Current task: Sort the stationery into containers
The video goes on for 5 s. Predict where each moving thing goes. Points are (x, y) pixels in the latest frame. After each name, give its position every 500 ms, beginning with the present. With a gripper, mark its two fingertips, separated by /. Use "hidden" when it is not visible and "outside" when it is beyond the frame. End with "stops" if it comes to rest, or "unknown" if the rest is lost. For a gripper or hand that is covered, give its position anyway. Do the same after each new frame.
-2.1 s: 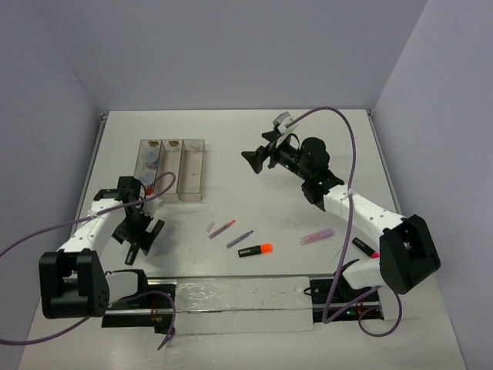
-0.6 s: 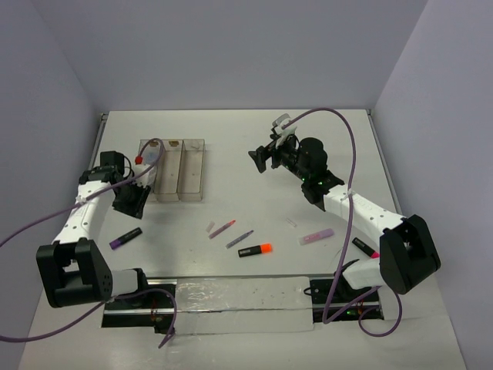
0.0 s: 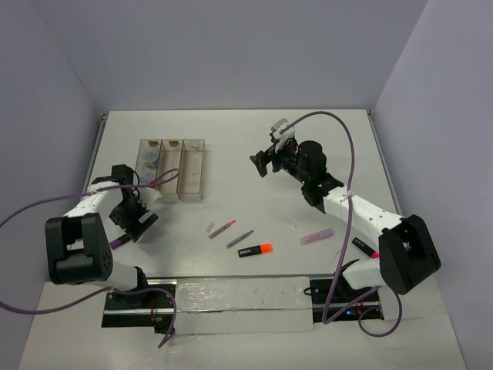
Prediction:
black highlighter with purple cap: (124, 239) (125, 239) (125, 238) (125, 238) (124, 239) (122, 241) (122, 241) (120, 245) (124, 236) (136, 229) (139, 229)
robot's left gripper: (119, 224)/(135, 240) (123, 217)/(137, 232) (139, 212)/(160, 219) (130, 214)/(153, 222) (122, 214)/(145, 221) (121, 228)/(141, 240) (119, 225)/(135, 243) (120, 240)/(135, 257) (128, 238)/(128, 238) (140, 225)/(140, 225) (142, 225)/(142, 225)
robot's right gripper: (251, 156)/(271, 139) (255, 157)/(275, 141) (256, 158)/(276, 142) (256, 158)/(276, 142) (257, 159)/(277, 143) (257, 159)/(277, 144) (257, 163)/(277, 147) (259, 167)/(278, 151) stops

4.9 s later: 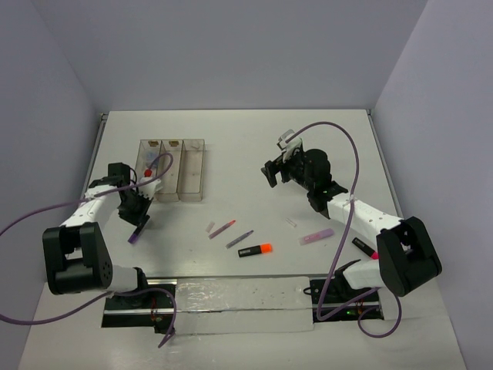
black highlighter with purple cap: (139, 229) (141, 228) (154, 197) (166, 166) (172, 165) stops
robot's left gripper: (142, 225)/(142, 225) (144, 224)/(144, 224) (154, 175)/(155, 175) (169, 155)/(169, 155) (163, 153)/(182, 154) (184, 141)/(200, 151) (244, 198)/(249, 219) (255, 236)/(263, 253) (258, 240)/(267, 258) (262, 246)/(264, 252) (265, 248)/(268, 254)
robot's right gripper: (262, 168)/(282, 153) (262, 168)/(282, 153) (262, 168)/(281, 153) (264, 170)/(284, 155) (266, 170)/(287, 155) (270, 165)/(292, 153) (305, 154)/(330, 159) (311, 161)/(335, 167) stops

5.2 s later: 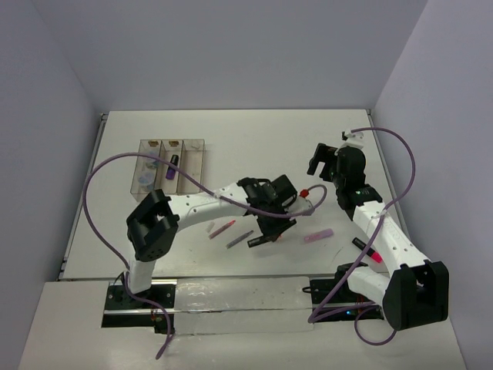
black highlighter with orange cap: (264, 240) (192, 150) (172, 151) (167, 160) (167, 162) stops
pastel pink-lilac highlighter: (317, 237) (317, 237) (317, 237) (317, 237) (317, 237) (317, 237) (316, 236) (314, 229) (311, 192) (253, 135) (202, 133)
robot's left gripper: (272, 234)/(275, 240) (194, 141)/(200, 143) (171, 144)/(176, 144) (166, 153)/(172, 153) (162, 150)/(176, 150) (159, 139)/(173, 141) (161, 143)/(175, 145) (162, 142)/(175, 144) (172, 139)/(187, 143) (199, 139)/(208, 153) (193, 145)/(205, 157)
robot's right gripper: (312, 161)/(337, 166) (313, 159)/(337, 167) (314, 161)/(338, 170) (319, 172)/(340, 187) (324, 173)/(342, 190) (317, 212)/(335, 229) (313, 224)/(329, 242) (316, 226)/(321, 231) (317, 184)/(322, 188) (237, 118)/(243, 121) (199, 126)/(206, 128)

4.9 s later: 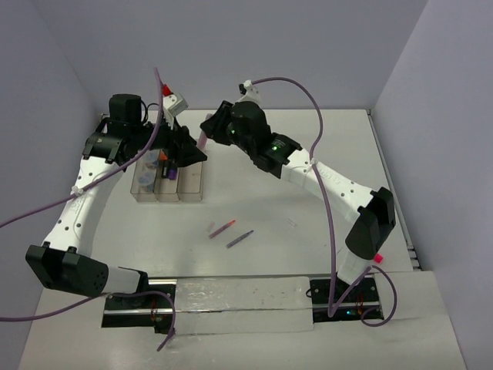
pastel pink-lilac highlighter: (205, 132) (194, 136) (181, 136) (172, 159) (174, 161) stops
robot's left gripper: (197, 143)/(207, 156) (194, 142)/(201, 148) (188, 144)/(190, 144) (174, 166)/(176, 166) (166, 172)/(175, 172) (167, 163)/(176, 163) (170, 158)/(179, 158) stops
robot's right gripper: (203, 124)/(210, 126) (191, 131)/(197, 133) (192, 121)/(215, 130) (282, 139)/(304, 150) (330, 176)/(346, 198) (357, 209)/(364, 234) (369, 232)/(369, 255) (368, 241)/(368, 246) (371, 238)/(371, 243) (382, 228)/(382, 249) (369, 241)/(366, 264)

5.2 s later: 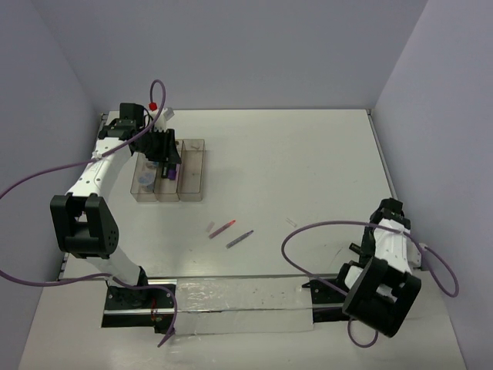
black highlighter with pink cap: (365, 254) (367, 248) (367, 227) (303, 146) (192, 125) (177, 131) (174, 138) (168, 156) (172, 171) (173, 175) (173, 175)
robot's left gripper: (173, 161)/(181, 161) (172, 161)/(181, 162) (172, 161)/(181, 162) (176, 153)/(185, 156) (173, 140)/(186, 151) (177, 139)/(185, 143) (176, 141)/(178, 141) (169, 166)/(170, 165) (164, 173)/(173, 171) (178, 157)/(189, 162) (212, 203)/(220, 215)
robot's right gripper: (367, 244)/(364, 266) (373, 247)/(371, 254) (370, 223)/(371, 231) (300, 133)/(306, 137) (188, 121)/(195, 122) (173, 128)/(181, 128) (172, 130)/(191, 131) (229, 141)/(251, 146) (252, 166)/(275, 167) (267, 179)/(290, 180) (279, 197)/(300, 198)

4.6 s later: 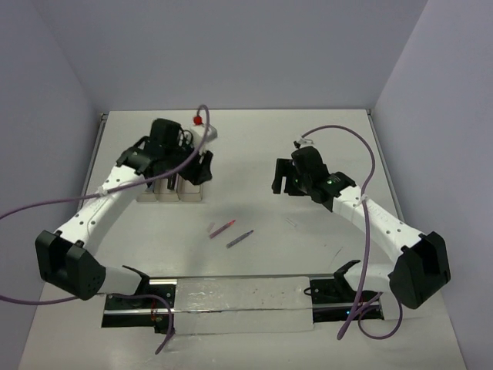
robot's left gripper: (200, 168)/(210, 177) (216, 208)/(224, 220) (217, 217)/(224, 227) (220, 222)/(226, 231) (220, 226)/(226, 235) (236, 237)/(242, 248) (236, 240)/(242, 251) (237, 236)/(243, 247) stops
robot's right gripper: (274, 186)/(295, 187) (280, 201)/(301, 202) (283, 206)/(303, 207) (288, 205)/(308, 206) (288, 208)/(308, 209) (288, 213)/(306, 214) (299, 213)/(308, 226) (296, 210)/(297, 226) (293, 214)/(294, 230) (284, 219)/(284, 222) (280, 216)/(280, 218)

